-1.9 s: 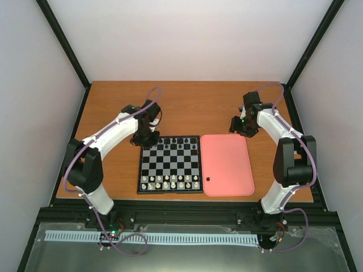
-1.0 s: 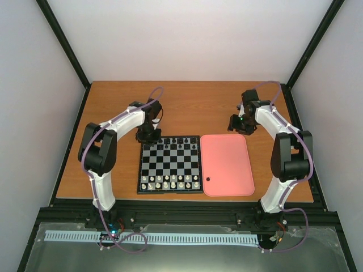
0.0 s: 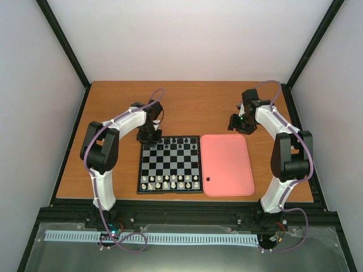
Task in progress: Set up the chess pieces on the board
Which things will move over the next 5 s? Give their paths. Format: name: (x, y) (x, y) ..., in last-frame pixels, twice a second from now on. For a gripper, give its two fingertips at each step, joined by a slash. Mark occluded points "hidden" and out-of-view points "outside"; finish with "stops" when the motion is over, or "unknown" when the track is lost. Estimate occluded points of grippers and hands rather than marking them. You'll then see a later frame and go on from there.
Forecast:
robot's left gripper: (151, 146)/(154, 146) (151, 145)/(154, 145) (151, 144)/(154, 144) (151, 146)/(155, 146) (152, 146)/(154, 146) (152, 148)/(154, 148) (151, 147)/(155, 148) (146, 139)/(158, 140) (184, 147)/(200, 158) (204, 173)/(212, 186) (207, 176)/(212, 183)

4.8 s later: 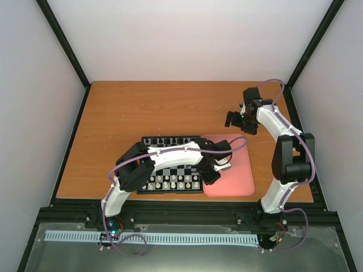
robot's left gripper: (208, 177)/(212, 184) (208, 175)/(211, 179) (209, 176)/(210, 178) (206, 171)/(207, 172) (201, 147)/(202, 148) (152, 138)/(153, 138) (145, 142)/(146, 142) (145, 145)/(146, 145) (145, 146)/(146, 146) stops

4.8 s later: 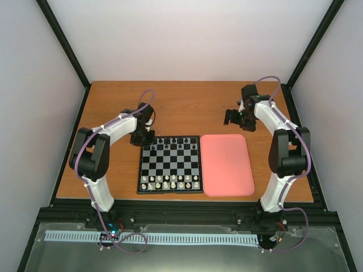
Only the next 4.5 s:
robot's left gripper: (145, 145)/(148, 145) (143, 143)/(149, 144) (141, 148)/(148, 148) (141, 151)/(151, 151) (142, 150)/(152, 150) (143, 149)/(153, 149) (140, 147)/(151, 146) (140, 143)/(151, 143) (137, 137)/(157, 136) (132, 125)/(153, 123)
robot's right gripper: (224, 124)/(243, 129) (224, 124)/(243, 129) (224, 124)/(243, 129) (224, 124)/(243, 129) (224, 124)/(242, 129) (223, 124)/(241, 129) (223, 124)/(241, 129) (220, 123)/(239, 128) (217, 124)/(236, 128) (218, 116)/(237, 120)

